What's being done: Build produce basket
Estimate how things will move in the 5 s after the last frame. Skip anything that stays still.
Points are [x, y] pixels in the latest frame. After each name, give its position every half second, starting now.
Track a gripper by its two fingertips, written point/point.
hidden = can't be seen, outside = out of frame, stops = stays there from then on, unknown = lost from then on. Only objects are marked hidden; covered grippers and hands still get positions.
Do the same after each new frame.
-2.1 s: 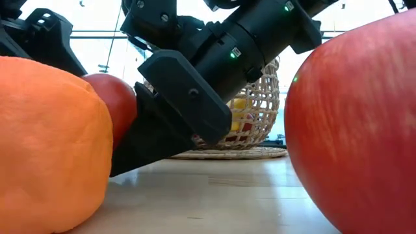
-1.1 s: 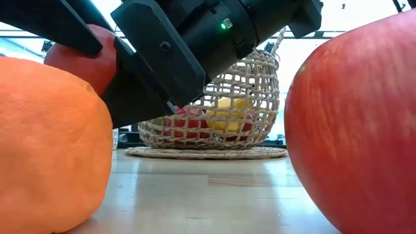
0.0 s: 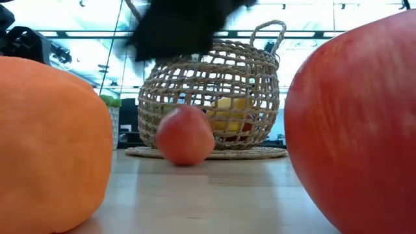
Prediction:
pinkish red apple: [185, 135] [186, 136] [188, 136] [189, 136] [189, 136] [190, 136] [193, 137] [195, 137] [198, 138] [268, 130] [310, 126]
robot's left gripper: [77, 120]/[58, 134] [100, 125]/[86, 143] [150, 138]/[141, 155] [118, 156]/[103, 173] [118, 147]/[110, 158] [140, 146]/[132, 156] [159, 140]/[153, 150] [167, 139]/[162, 148] [173, 136]/[167, 143] [179, 136]/[172, 143] [228, 78]/[228, 79]
robot's right gripper: [117, 52]/[133, 65] [192, 45]/[195, 57] [272, 117]/[263, 110] [287, 143]/[278, 133] [281, 143]/[273, 133] [247, 138]/[245, 130] [223, 137]/[227, 133] [210, 126]/[217, 127] [213, 127]/[219, 128] [209, 114]/[214, 119] [185, 47]/[188, 64]

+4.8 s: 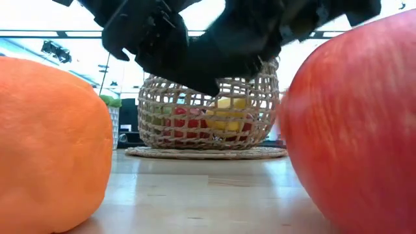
streaked red apple: [377, 126] [377, 126] [377, 126] [377, 126] [377, 126] [377, 126] [364, 123] [344, 117] [323, 112] [307, 80] [299, 39]
robot's left gripper: [218, 97]/[217, 100] [195, 103]/[190, 106] [181, 101]/[174, 104] [161, 88]/[140, 83] [201, 83]/[159, 71] [206, 83]/[152, 65] [209, 100]/[157, 89] [220, 131]/[159, 131] [255, 117]/[242, 110] [261, 108]/[245, 107] outside
robot's right gripper: [180, 59]/[186, 76] [291, 20]/[274, 47] outside outside outside outside outside/[344, 201] outside/[314, 201] [303, 186]/[250, 177] [286, 176]/[238, 158] [197, 47]/[191, 65]

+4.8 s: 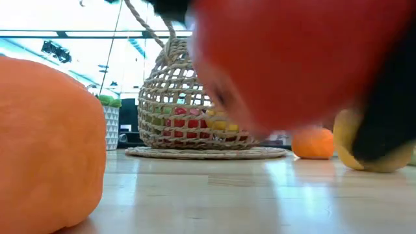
streaked red apple: [299, 39] hidden hidden hidden hidden [210, 82] [211, 119] stops
robot's left gripper: [269, 42]/[256, 25] outside outside outside [203, 18]/[210, 17] [190, 9]/[196, 6] outside [106, 9]/outside [79, 78]/[74, 79] [70, 112]/[70, 128] [62, 127]/[60, 146]
robot's right gripper: [266, 121]/[225, 120] outside outside outside/[210, 5] [218, 41]/[226, 41] [222, 41]/[230, 41] outside [344, 8]/[323, 33] [373, 82]/[340, 90] [347, 101]/[322, 103] [328, 90]/[307, 96]

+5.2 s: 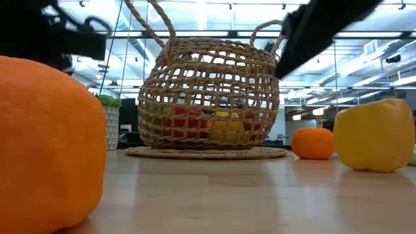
watermelon slice: hidden hidden hidden hidden hidden [104, 149] [118, 151] [118, 151] [118, 151] [119, 152] [116, 153]
robot's left gripper: [64, 124]/[60, 143] [48, 85]/[37, 106] [33, 106]/[14, 130] [53, 139]/[32, 164] [66, 143]/[42, 169] [104, 150]/[81, 169] [89, 124]/[62, 138] [76, 142]/[64, 154] [98, 131]/[92, 136] [106, 155]/[104, 157] [105, 156]/[103, 157]
robot's right gripper: [293, 61]/[276, 78] [259, 42]/[250, 65] [218, 55]/[218, 75] [200, 127]/[203, 132] [149, 158]/[163, 157] [128, 117]/[149, 122] [143, 139]/[162, 138] [145, 140]/[164, 139] [144, 141]/[163, 140] [145, 142]/[164, 141] [140, 147]/[157, 148]

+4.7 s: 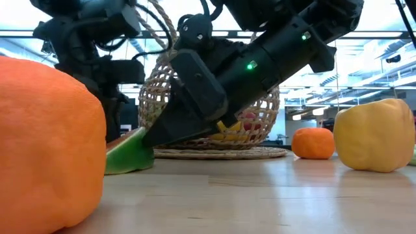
watermelon slice: [120, 153] [113, 153] [107, 154] [101, 154] [96, 157] [91, 159] [115, 121] [147, 72] [178, 41] [209, 36] [224, 49]
robot's left gripper: [116, 155]/[114, 156] [102, 149]/[99, 150] [49, 120]/[44, 119] [29, 158]/[24, 158] [80, 155]/[77, 156] [73, 165]/[71, 165] [83, 143]/[81, 143] [114, 3]/[113, 2] outside outside outside
robot's right gripper: [144, 143]/[163, 142] [141, 148]/[157, 150] [125, 128]/[145, 146] [125, 126]/[146, 146] [116, 123]/[139, 145] [53, 161]/[90, 173] [80, 159]/[103, 162] [102, 109]/[118, 117] outside/[203, 4] outside [225, 37]/[231, 37]

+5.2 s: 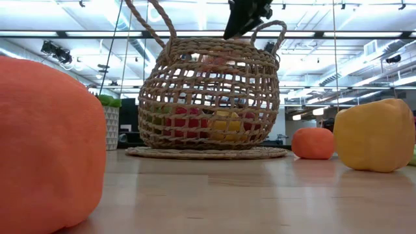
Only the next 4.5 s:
watermelon slice: [220, 66] [229, 112] stops
yellow bell pepper: [374, 136] [374, 136] [374, 136] [374, 136] [374, 136] [374, 136] [368, 135] [350, 133] [356, 133] [356, 104]
robot's left gripper: [142, 1]/outside outside outside outside [303, 32]/[306, 29] [294, 69]/[302, 66] [290, 77]/[300, 72] [292, 75]/[301, 70] [290, 78]/[299, 73] [289, 79]/[299, 74]
robot's right gripper: [224, 37]/[232, 37] [236, 23]/[244, 28] [330, 20]/[331, 31] [415, 80]/[391, 88] outside/[393, 107] outside/[379, 111] [384, 112]/[349, 106] [365, 135]/[340, 125] [362, 128]/[343, 124] [363, 114]/[343, 112]

